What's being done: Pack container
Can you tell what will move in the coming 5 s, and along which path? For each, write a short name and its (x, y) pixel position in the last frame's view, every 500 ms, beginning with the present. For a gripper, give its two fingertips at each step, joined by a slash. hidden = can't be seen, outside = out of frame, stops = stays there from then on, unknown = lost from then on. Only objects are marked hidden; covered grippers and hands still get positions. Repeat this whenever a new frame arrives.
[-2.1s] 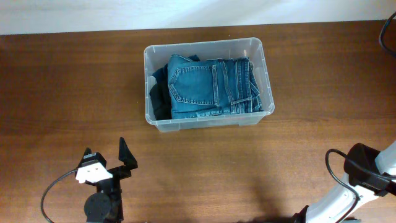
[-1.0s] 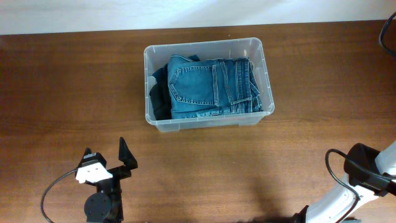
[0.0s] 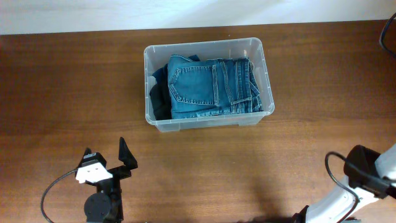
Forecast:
robot's right gripper: outside outside outside outside outside (349, 140)/outside (305, 127)/(353, 115) (287, 131)/(327, 121) (280, 129)/(318, 121) (280, 129)/(315, 123) (276, 133)/(309, 128)

